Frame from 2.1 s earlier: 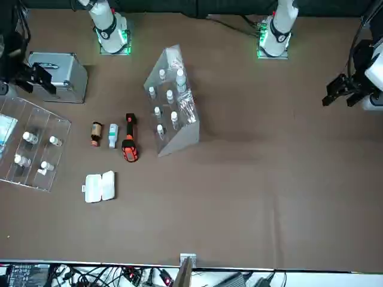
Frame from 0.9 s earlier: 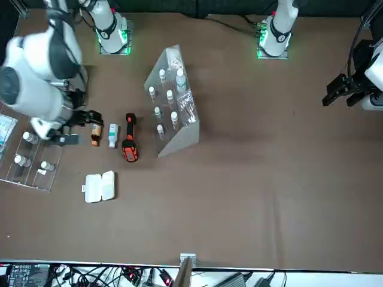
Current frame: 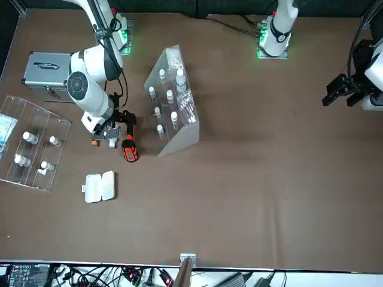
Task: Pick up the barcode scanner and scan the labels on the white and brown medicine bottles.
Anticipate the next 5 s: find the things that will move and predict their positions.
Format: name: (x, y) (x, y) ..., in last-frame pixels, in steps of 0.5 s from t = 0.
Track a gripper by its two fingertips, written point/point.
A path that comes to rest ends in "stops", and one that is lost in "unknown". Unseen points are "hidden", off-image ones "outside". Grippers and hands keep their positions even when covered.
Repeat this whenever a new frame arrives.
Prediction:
orange and black barcode scanner: (130, 139) (130, 139) (130, 139) (130, 139) (130, 139) (130, 139) (129, 139) (127, 140) (125, 139) (119, 136) (111, 132)
left gripper: (135, 123)/(121, 123) (136, 124)/(122, 124) (138, 127)/(124, 127) (138, 128)/(125, 128) (138, 129)/(125, 129) (137, 130)/(125, 130) (135, 131)/(126, 131) (133, 131)/(125, 131) (131, 129)/(122, 129) (125, 126)/(115, 126) (116, 122)/(106, 122)

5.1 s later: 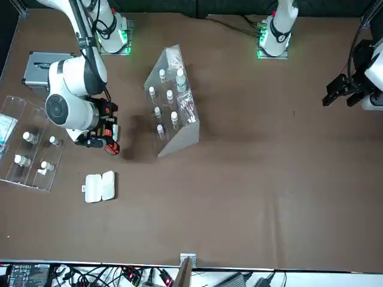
orange and black barcode scanner: (109, 132) (107, 123) (105, 116) (105, 113) (104, 111) (97, 110) (88, 111) (84, 113) (92, 116) (99, 119) (107, 124)
left gripper: (114, 121)/(104, 121) (113, 114)/(102, 114) (110, 107)/(100, 107) (110, 103)/(99, 104) (108, 100)/(98, 101) (101, 98)/(90, 99) (91, 100)/(81, 100) (88, 102)/(77, 102) (95, 105)/(84, 105) (102, 107)/(92, 108) (111, 112)/(100, 113)

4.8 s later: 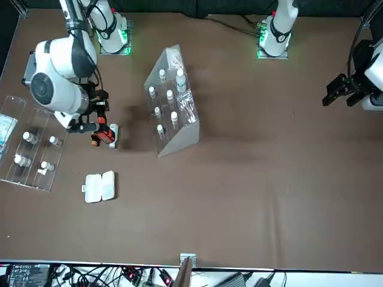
orange and black barcode scanner: (104, 121) (114, 129) (125, 137) (130, 141) (132, 142) stops
left gripper: (107, 109)/(96, 110) (118, 118)/(108, 119) (130, 127)/(120, 127) (136, 133)/(127, 133) (138, 134)/(129, 134) (140, 135)/(129, 135) (140, 132)/(127, 132) (125, 126)/(109, 126) (108, 120)/(89, 119) (80, 113)/(58, 112) (61, 108)/(36, 108)

